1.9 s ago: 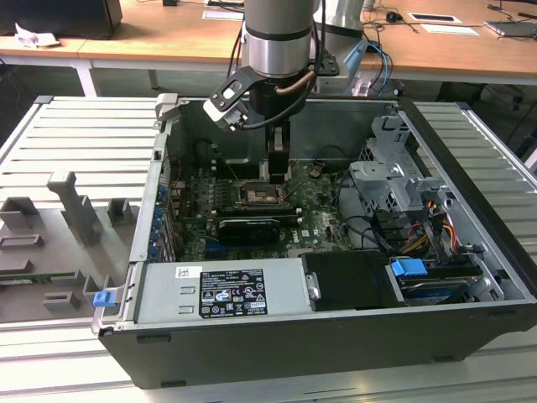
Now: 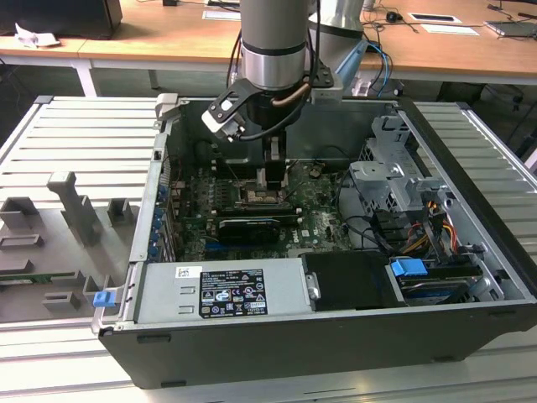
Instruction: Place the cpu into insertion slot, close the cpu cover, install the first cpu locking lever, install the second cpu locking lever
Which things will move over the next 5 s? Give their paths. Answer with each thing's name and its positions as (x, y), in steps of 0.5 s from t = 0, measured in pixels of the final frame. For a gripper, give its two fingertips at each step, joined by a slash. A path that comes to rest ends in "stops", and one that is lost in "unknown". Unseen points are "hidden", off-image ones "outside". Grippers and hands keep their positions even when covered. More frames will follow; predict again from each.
square silver CPU: (273, 179) (272, 182) (271, 185) (269, 188) (268, 191) stops
gripper: (274, 192)/(273, 174) (274, 195)/(273, 176) (273, 197)/(272, 179) (272, 200)/(270, 182) (269, 204)/(266, 185) stops

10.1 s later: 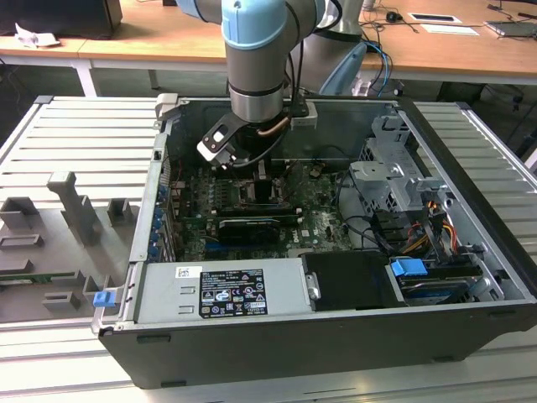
gripper: (263, 205)/(260, 185) (263, 204)/(261, 184) (263, 201)/(261, 180) (263, 196)/(262, 184) (262, 189)/(262, 189) (262, 189)/(262, 188) (262, 188)/(262, 188) (262, 188)/(262, 188) (263, 185)/(263, 185) (267, 184)/(267, 184) (268, 180)/(268, 180)

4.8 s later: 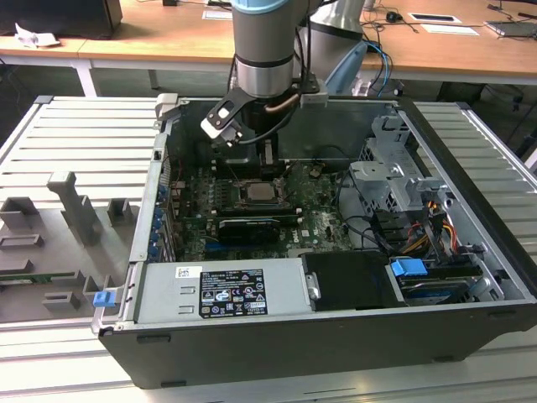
gripper: (267, 182)/(267, 182) (268, 178)/(268, 178) (270, 174)/(270, 173) (274, 173)/(274, 173) (281, 173)/(280, 173) (285, 171)/(285, 171) (295, 171)/(295, 171) (310, 170)/(310, 169) (314, 172)/(314, 172) (309, 175)/(309, 174) (305, 175)/(305, 175)

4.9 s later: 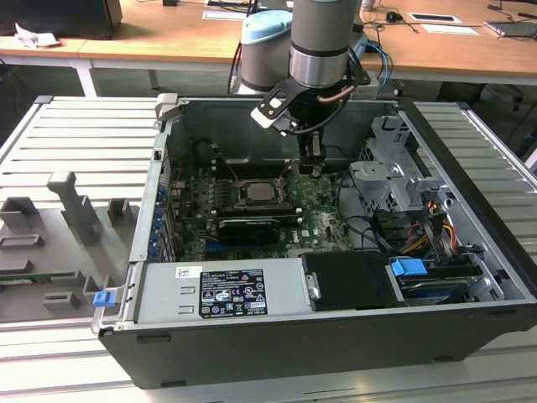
metal CPU socket cover: (284, 177) (283, 177) (282, 177) (281, 176) (279, 176) (279, 176) (276, 178) (270, 184) (263, 189) stops
gripper: (306, 175)/(305, 175) (303, 175)/(303, 175) (300, 175)/(300, 175) (298, 175)/(298, 175) (296, 175)/(295, 175) (294, 175)/(294, 175) (294, 175)/(294, 175) stops

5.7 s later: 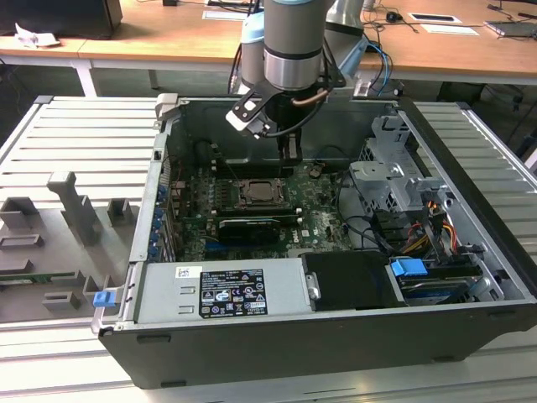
gripper: (287, 177)/(287, 176) (280, 179)/(280, 179) (275, 180)/(275, 180) (271, 180)/(271, 180) (268, 180)/(268, 180) (264, 180)/(264, 180) stops

